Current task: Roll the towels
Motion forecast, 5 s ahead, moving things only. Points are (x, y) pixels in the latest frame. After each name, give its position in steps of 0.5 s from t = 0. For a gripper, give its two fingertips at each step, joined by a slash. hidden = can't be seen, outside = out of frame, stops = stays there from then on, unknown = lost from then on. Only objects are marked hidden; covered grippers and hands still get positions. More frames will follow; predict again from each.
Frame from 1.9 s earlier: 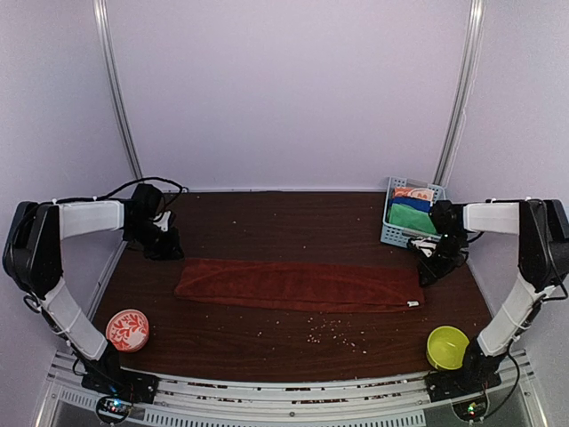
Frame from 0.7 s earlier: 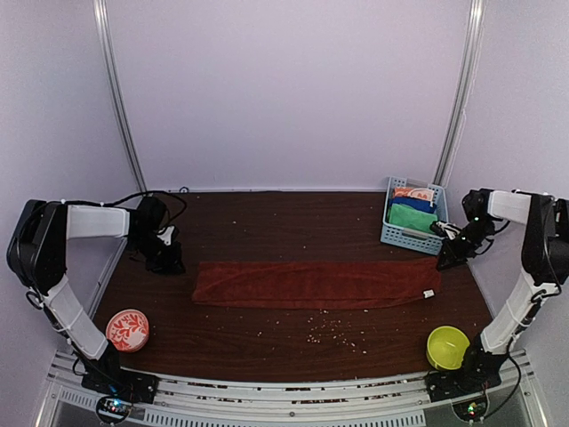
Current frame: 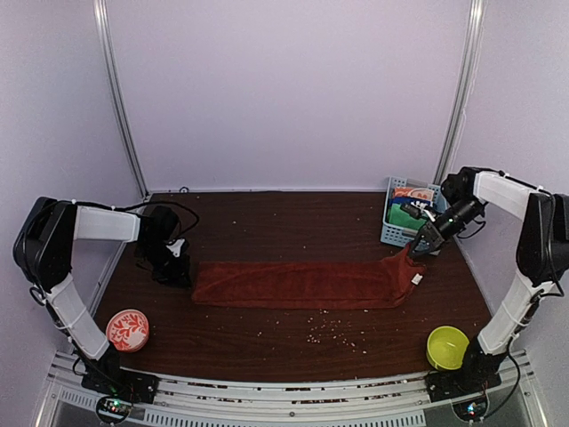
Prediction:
dark red towel: (308, 284) (297, 281) (287, 279) (271, 278) (256, 279) (253, 282) (253, 282) (253, 282) (254, 283) (264, 284) (283, 298)
robot's left gripper: (187, 286)/(190, 286) (187, 286)/(190, 286) (191, 284)/(194, 284) (191, 284)/(194, 284) (188, 284)/(190, 284) (181, 280)/(184, 280) (177, 273)/(180, 273) (209, 241)/(212, 241) (204, 287)/(206, 287) (195, 293)/(196, 292) (239, 252)/(240, 252)
robot's right gripper: (409, 255)/(409, 255) (352, 245)/(353, 245) (316, 240)/(317, 240) (254, 240)/(254, 240) (206, 250)/(206, 250) (205, 265)/(205, 265) (202, 263)/(206, 265) (260, 219)/(265, 218) (285, 268)/(290, 265) (308, 278)/(312, 275) (328, 288)/(331, 283)

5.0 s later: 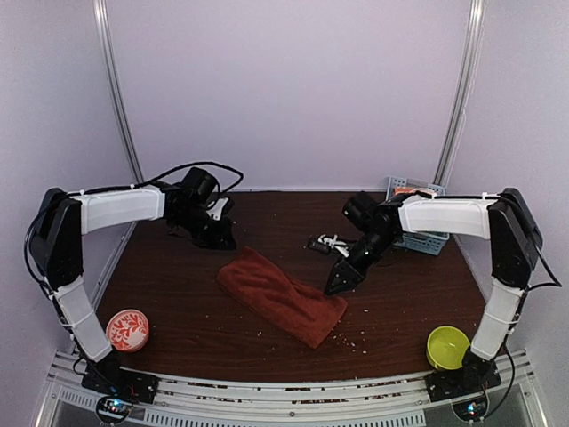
dark red towel: (283, 298) (284, 296) (289, 286) (294, 277) (295, 277) (296, 277) (297, 277) (299, 276) stops
robot's left gripper: (235, 249)/(236, 248) (250, 276)/(251, 276) (286, 247)/(286, 247) (271, 233)/(276, 233) (272, 252)/(275, 252) (272, 255)/(274, 255) (270, 255)/(272, 255) (269, 254)/(271, 254) (262, 242)/(264, 242) (302, 303)/(302, 304) (296, 316)/(297, 316)
robot's right gripper: (327, 293)/(330, 288) (322, 275)/(326, 271) (339, 317)/(341, 313) (332, 275)/(336, 271) (315, 274)/(320, 272) (311, 276)/(315, 274) (315, 276)/(316, 275) (320, 276)/(325, 274) (309, 237)/(313, 235) (302, 253)/(305, 252) (309, 253)/(315, 251)

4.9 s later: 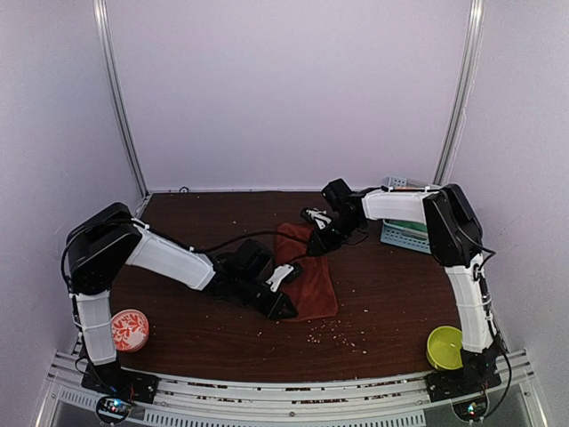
dark red towel: (303, 275) (303, 275) (303, 275) (305, 274) (308, 275) (313, 280) (314, 281) (313, 281) (310, 286) (310, 292) (310, 293)
robot's left gripper: (296, 316)/(296, 316) (292, 227)/(306, 242) (288, 273)/(293, 289) (300, 312)/(299, 329) (306, 314)/(306, 314) (319, 322)/(319, 322) (315, 323)/(315, 323) (315, 323)/(315, 323) (302, 324)/(305, 325) (260, 292)/(267, 299) (302, 303)/(304, 324)
robot's right gripper: (309, 254)/(316, 252) (323, 164)/(338, 154) (349, 236)/(361, 218) (364, 283)/(370, 266) (375, 293)/(378, 275) (364, 331)/(362, 308) (332, 337)/(330, 315) (324, 329)/(323, 310) (319, 328)/(318, 326) (318, 336)/(318, 335) (317, 333)/(318, 332)

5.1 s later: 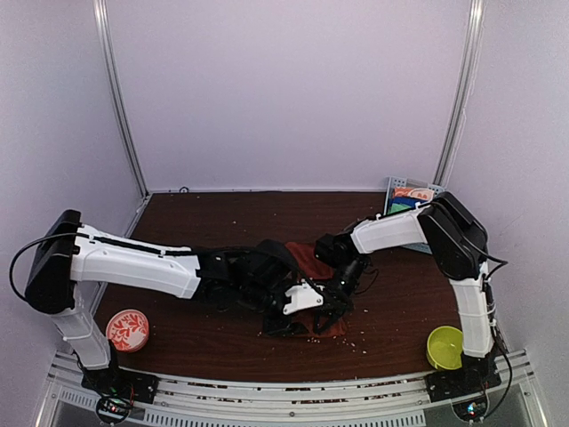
dark red towel: (310, 293) (310, 293) (310, 293) (311, 292) (314, 292) (317, 294) (317, 295) (317, 295) (314, 298) (311, 304) (310, 305)
robot's left gripper: (306, 307)/(307, 331) (310, 326)/(308, 336) (306, 328)/(305, 340) (309, 327)/(308, 334) (318, 334)/(318, 336) (319, 337)/(319, 337) (319, 337)/(319, 337) (318, 337)/(319, 337) (318, 337)/(318, 337) (286, 318)/(292, 323) (264, 277)/(273, 299)
robot's right gripper: (317, 333)/(318, 332) (317, 333)/(317, 333) (316, 333)/(317, 333) (320, 332)/(320, 330) (353, 240)/(354, 236) (367, 317)/(363, 303) (337, 346)/(333, 329) (332, 341)/(330, 325) (327, 341)/(324, 327) (322, 351)/(321, 348) (316, 345)/(316, 344)

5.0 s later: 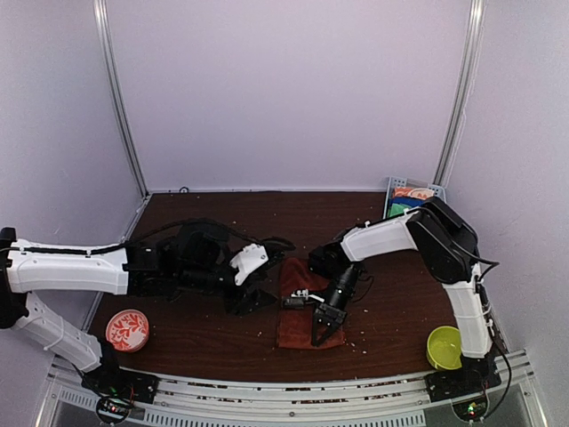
robot's left gripper: (268, 279)/(276, 301) (301, 333)/(301, 351) (304, 338)/(304, 353) (305, 341)/(305, 347) (311, 349)/(311, 351) (310, 347)/(310, 349) (310, 346)/(310, 347) (310, 344)/(311, 344) (310, 344)/(311, 344) (289, 316)/(292, 320) (281, 277)/(286, 295)
robot's right gripper: (316, 345)/(316, 345) (316, 345)/(316, 345) (316, 346)/(316, 345) (316, 346)/(316, 345) (328, 322)/(327, 320) (322, 300)/(324, 297) (361, 205)/(364, 198) (347, 352)/(339, 326) (324, 350)/(320, 337) (320, 348)/(319, 344) (319, 337)/(319, 336)

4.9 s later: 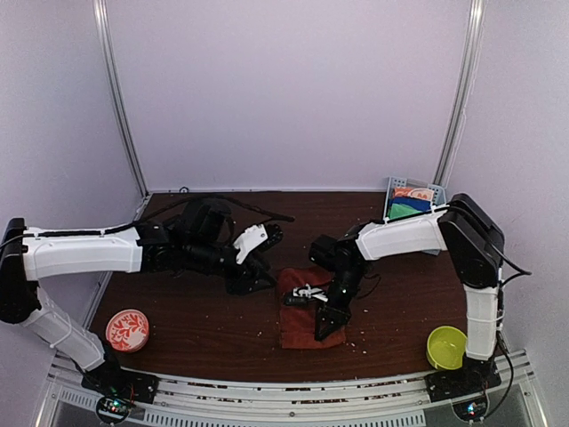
robot's left gripper: (271, 270)/(276, 285) (312, 330)/(310, 348) (309, 339)/(309, 342) (313, 341)/(313, 343) (318, 338)/(319, 339) (316, 338)/(316, 339) (316, 338)/(316, 338) (315, 338)/(316, 339) (288, 308)/(294, 318) (282, 264)/(291, 287) (310, 322)/(310, 342)
robot's right gripper: (319, 338)/(319, 337) (319, 337)/(319, 337) (319, 338)/(320, 336) (330, 292)/(331, 288) (380, 207)/(382, 194) (364, 324)/(357, 307) (338, 343)/(331, 322) (330, 340)/(327, 328) (325, 340)/(324, 335) (324, 332)/(324, 330) (324, 330)/(324, 329)

